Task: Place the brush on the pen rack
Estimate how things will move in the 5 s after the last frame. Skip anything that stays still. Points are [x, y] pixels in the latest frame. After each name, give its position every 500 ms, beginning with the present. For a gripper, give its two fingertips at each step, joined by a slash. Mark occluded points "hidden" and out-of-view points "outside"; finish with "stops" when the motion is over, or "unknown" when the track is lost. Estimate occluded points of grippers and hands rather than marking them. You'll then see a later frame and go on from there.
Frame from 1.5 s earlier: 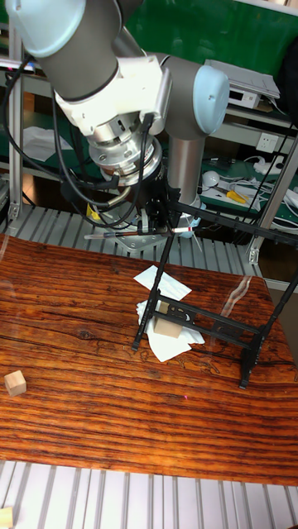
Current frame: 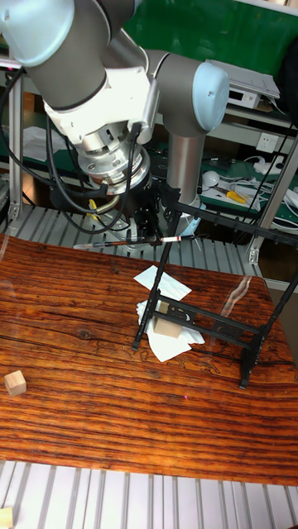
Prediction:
brown calligraphy brush with clear cap: [133, 242] [128, 241] [122, 239] [122, 233] [123, 228] [126, 225] [129, 221] [132, 230] [132, 233] [130, 233] [126, 235]
black two-finger gripper: [156, 240]/[156, 243] [150, 239]/[151, 242] [144, 238]/[145, 241] [143, 232]/[144, 234] [144, 227]/[145, 230] [147, 223]/[148, 226] [149, 220]/[150, 222] [151, 227]/[152, 230] [151, 230]/[152, 232] [149, 231]/[150, 234] [146, 233]/[147, 235]

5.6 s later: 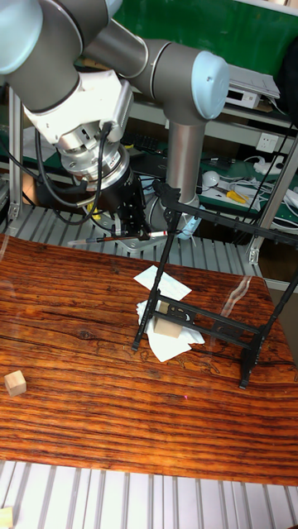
brown calligraphy brush with clear cap: [124, 238] [125, 241] [125, 243] [129, 242] [134, 238] [137, 231] [138, 227] [138, 226] [138, 225] [137, 226] [134, 228]
black two-finger gripper: [144, 236]/[145, 239] [144, 239]/[145, 242] [145, 242]/[146, 244] [148, 241]/[149, 243] [154, 237]/[155, 240] [156, 230]/[157, 233] [157, 225]/[158, 228] [157, 224]/[158, 227] [157, 222]/[158, 225] [156, 223]/[157, 225] [154, 225]/[155, 228]

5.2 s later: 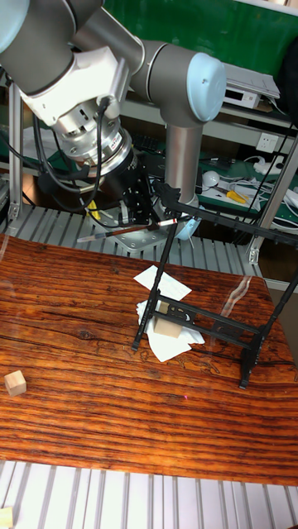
brown calligraphy brush with clear cap: [133, 230] [129, 233] [128, 234] [127, 234] [127, 233] [128, 233] [128, 232] [129, 230] [129, 229] [127, 230] [125, 232]

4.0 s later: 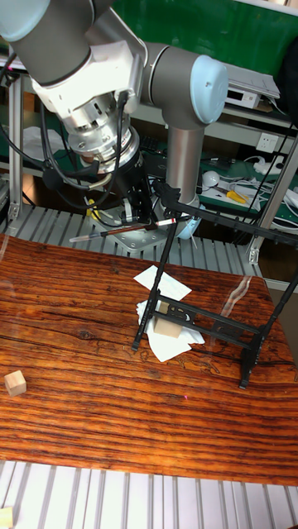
brown calligraphy brush with clear cap: [129, 229] [127, 230] [125, 232] stops
black two-finger gripper: [151, 225]/[152, 228] [149, 227]/[150, 229] [147, 228]/[148, 230] [146, 229]/[147, 231] [146, 228]/[147, 231] [147, 228]/[148, 230] stops

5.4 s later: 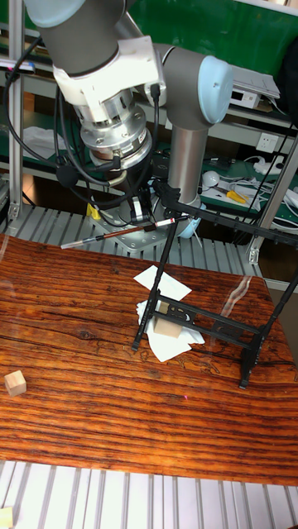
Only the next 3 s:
brown calligraphy brush with clear cap: [125, 232] [122, 236] [120, 238] [119, 239] [138, 255] [158, 270] [177, 285]
black two-finger gripper: [149, 226]/[150, 229] [147, 230]/[148, 232] [146, 232]/[147, 235] [145, 233]/[146, 236] [138, 237]/[140, 241] [131, 241]/[135, 246] [124, 245]/[129, 251]

